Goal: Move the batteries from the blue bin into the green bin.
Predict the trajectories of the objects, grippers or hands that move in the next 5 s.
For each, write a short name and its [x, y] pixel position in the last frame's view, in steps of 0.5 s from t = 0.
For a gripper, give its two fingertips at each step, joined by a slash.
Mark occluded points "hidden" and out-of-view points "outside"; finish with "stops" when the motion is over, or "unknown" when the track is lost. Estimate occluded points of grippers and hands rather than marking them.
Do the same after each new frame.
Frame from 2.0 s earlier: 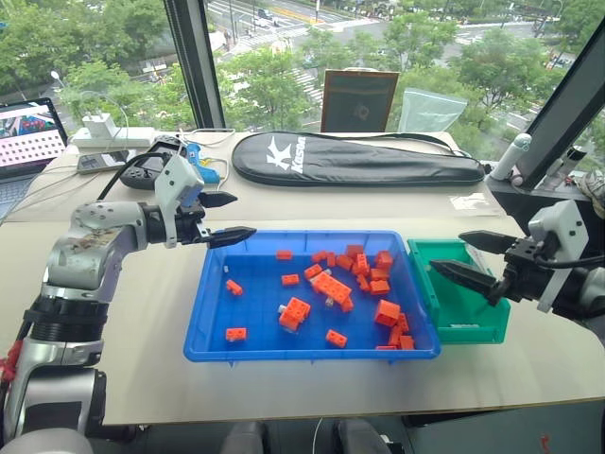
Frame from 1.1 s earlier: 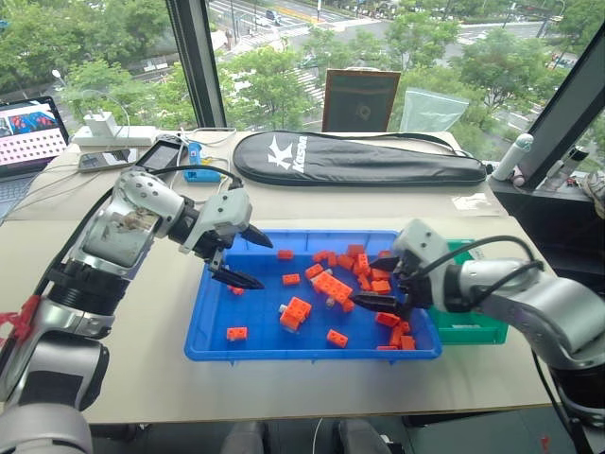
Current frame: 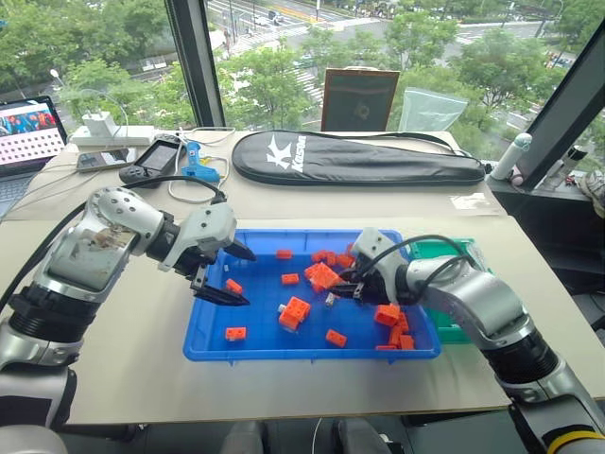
silver battery: [334, 296] [334, 296] [334, 296] [334, 296] [334, 296] [337, 293] [441, 263] [472, 278] [455, 287] [455, 287] hidden
long orange brick: [327, 278] [370, 274] [369, 342] stops
left gripper: [256, 259]/[250, 303] [265, 258]/[258, 302] [274, 256]/[266, 301] [269, 254]/[263, 298] [267, 255]/[261, 299] [267, 255]/[260, 300] [307, 226]/[303, 270] [333, 210]/[333, 251] [312, 214]/[316, 253] [278, 220]/[283, 258] [272, 219]/[277, 257]
right gripper: [338, 274]/[328, 289] [381, 271]/[372, 288] [389, 307]/[379, 349] [341, 266]/[326, 298] [338, 277]/[322, 307] [342, 280]/[328, 306] [444, 249]/[430, 277] [471, 264]/[460, 294] [463, 236]/[453, 277] [355, 228]/[334, 257] [325, 245]/[314, 281]

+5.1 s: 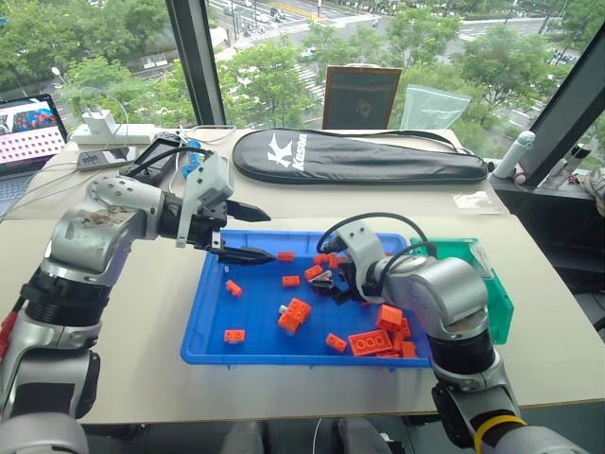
silver battery: [320, 277] [320, 277] [320, 277] [320, 277] [320, 277] [320, 277] [316, 276] [321, 268] [372, 251] [468, 270] [441, 297]
small orange brick: [322, 285] [320, 285] [330, 285] [372, 339] stops
left gripper: [271, 219]/[276, 257] [272, 217]/[277, 256] [277, 219]/[281, 257] [285, 223]/[288, 264] [280, 223]/[285, 263] [277, 222]/[281, 263] [277, 223]/[279, 264] [278, 225]/[280, 265] [294, 222]/[295, 263] [310, 199]/[311, 242] [289, 196]/[291, 240]
right gripper: [320, 249]/[310, 286] [311, 259]/[307, 294] [331, 275]/[320, 291] [374, 328]/[362, 347] [340, 281]/[330, 312] [309, 252]/[305, 286] [306, 258]/[302, 286] [316, 265]/[309, 276] [382, 244]/[359, 260] [484, 253]/[458, 274] [462, 251]/[437, 281]

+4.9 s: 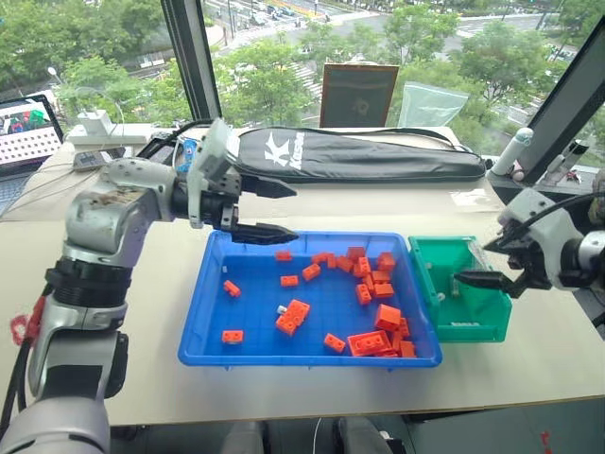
silver battery: [291, 312] [291, 312] [291, 312] [291, 312] [291, 315] [287, 348] [287, 348] [287, 348] [287, 348] [287, 348] [298, 313]
square orange brick: [298, 309] [298, 309] [298, 309] [298, 309] [300, 306] [325, 291] [359, 266] hidden [356, 273] [356, 273] hidden
small orange brick: [288, 323] [288, 323] [288, 323] [288, 323] [282, 331] [275, 352] stops
left gripper: [297, 193]/[299, 236] [258, 209]/[259, 255] [226, 223]/[227, 271] [228, 222]/[228, 270] [231, 220]/[230, 269] [238, 219]/[237, 267] [243, 217]/[242, 264] [243, 217]/[242, 264] [240, 223]/[240, 270] [236, 230]/[233, 278] [239, 227]/[236, 275]
right gripper: [482, 248]/[454, 276] [383, 265]/[368, 301] [301, 278]/[296, 321] [293, 288]/[284, 325] [296, 297]/[289, 308] [323, 274]/[315, 283] [353, 252]/[344, 266] [316, 274]/[306, 311] [298, 305]/[292, 344] [285, 316]/[286, 355] [302, 301]/[298, 318]

